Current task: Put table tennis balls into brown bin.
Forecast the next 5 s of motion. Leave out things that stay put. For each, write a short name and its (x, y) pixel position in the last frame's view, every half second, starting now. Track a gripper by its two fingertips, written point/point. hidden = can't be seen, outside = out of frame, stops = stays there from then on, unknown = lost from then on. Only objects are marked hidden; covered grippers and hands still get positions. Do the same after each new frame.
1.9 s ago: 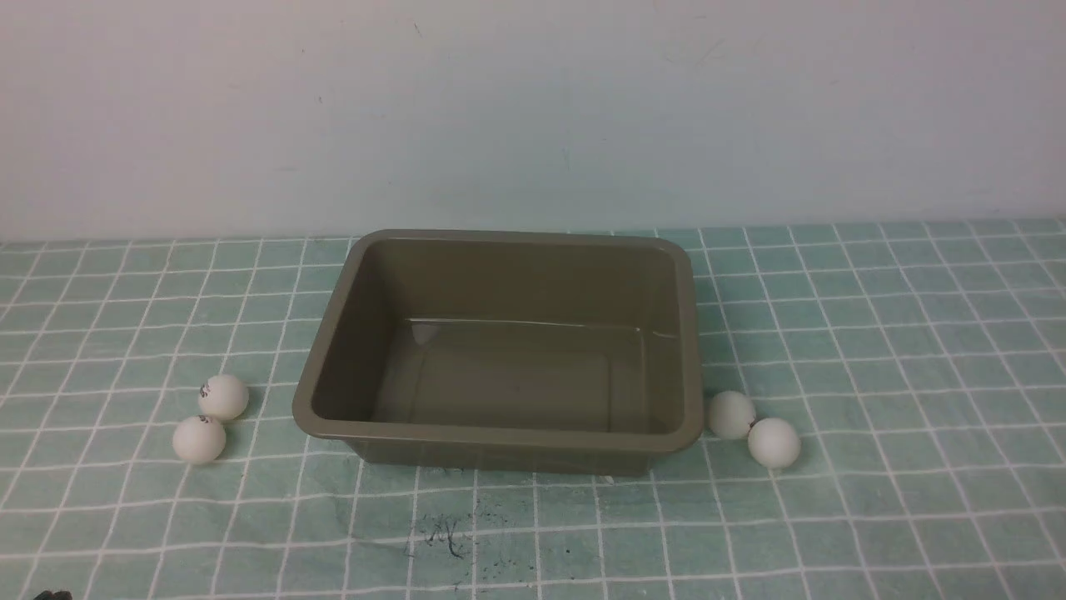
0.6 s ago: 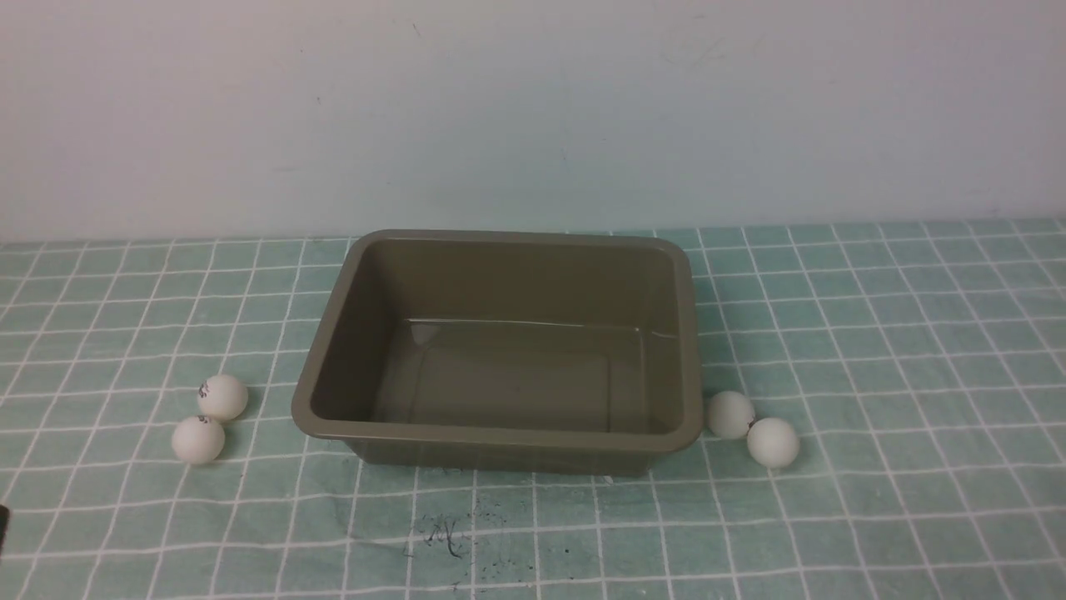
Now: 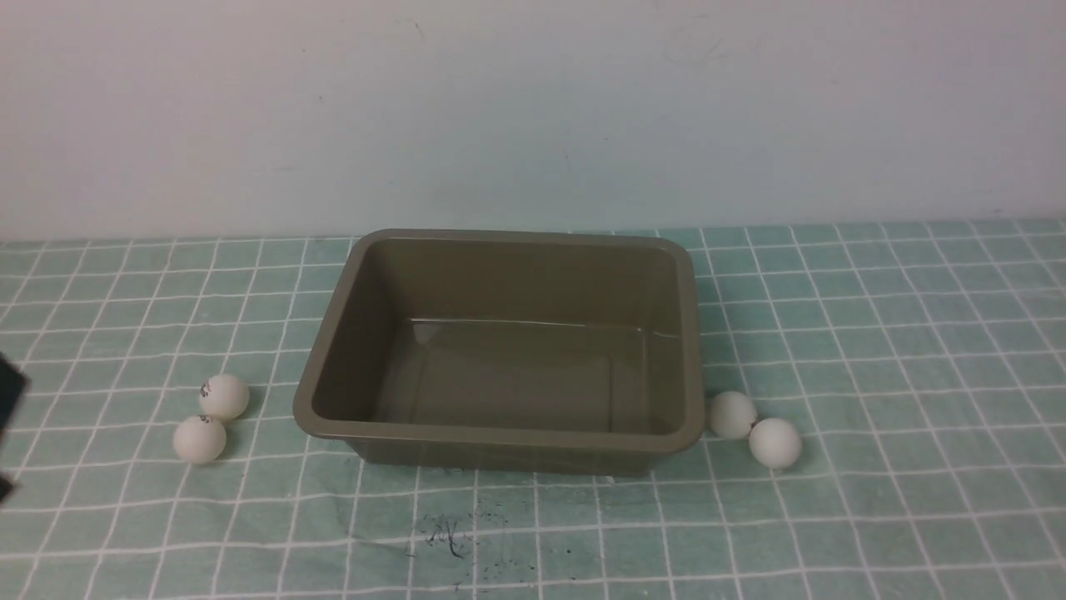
white table tennis ball: (200, 440) (200, 440) (200, 440) hidden hidden hidden (392, 334) (523, 382) (517, 367) (511, 352) (500, 342)
white table tennis ball: (223, 397) hidden (223, 397) (223, 397) (223, 397) (223, 397) (223, 397) (223, 397) (213, 383) (203, 369) (198, 310)
white table tennis ball: (775, 442) (775, 442) (775, 442) (775, 442) (775, 442) (775, 442) (775, 442) hidden hidden hidden (620, 382)
robot's left gripper: outside (223, 425)/(223, 425) (149, 396)/(177, 392) (154, 433)/(226, 427) (180, 445)/(223, 443) (190, 316)/(236, 313) (374, 325)/(430, 328) (222, 250)/(226, 250) (158, 338)/(186, 338) (188, 386)/(255, 390) (192, 323)/(233, 324)
robot's right gripper: outside outside (1014, 272)/(1014, 272) (979, 287)/(979, 287) (906, 335)/(911, 334) (781, 419)/(833, 397) (752, 452)/(801, 429) (770, 376)/(811, 360) (587, 257)/(631, 240) (739, 197)/(802, 174) (901, 272)/(906, 271)

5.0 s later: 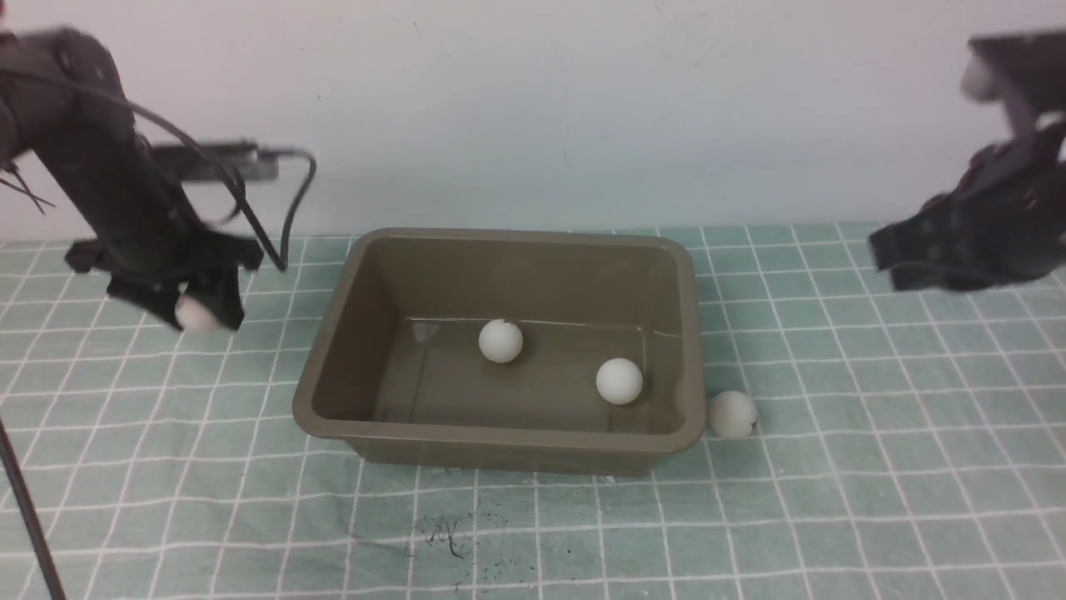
white table tennis ball: (500, 342) (500, 353) (578, 340) (622, 329) (630, 325) stops
white table tennis ball: (198, 310) (366, 307) (381, 390) (386, 427) stops
white table tennis ball: (620, 382) (620, 381) (628, 379) (627, 377) (624, 388) (623, 387) (624, 372) (625, 358) (628, 370) stops
white table tennis ball: (731, 415) (740, 409) (782, 376) (704, 308) (523, 363) (448, 424) (453, 425) (458, 427) (448, 427) (447, 425) (456, 425)
robot's left gripper: (192, 323)/(233, 324) (404, 317)/(442, 324) (382, 225)/(412, 233) (184, 150)/(184, 150) (145, 322)/(145, 322) (100, 282)/(100, 282) (84, 285)/(84, 285) outside outside outside outside
robot's right gripper: (901, 272)/(906, 271) (733, 376)/(783, 375) (723, 413)/(759, 410) (693, 235)/(733, 234) (654, 199)/(708, 184) outside outside outside stops

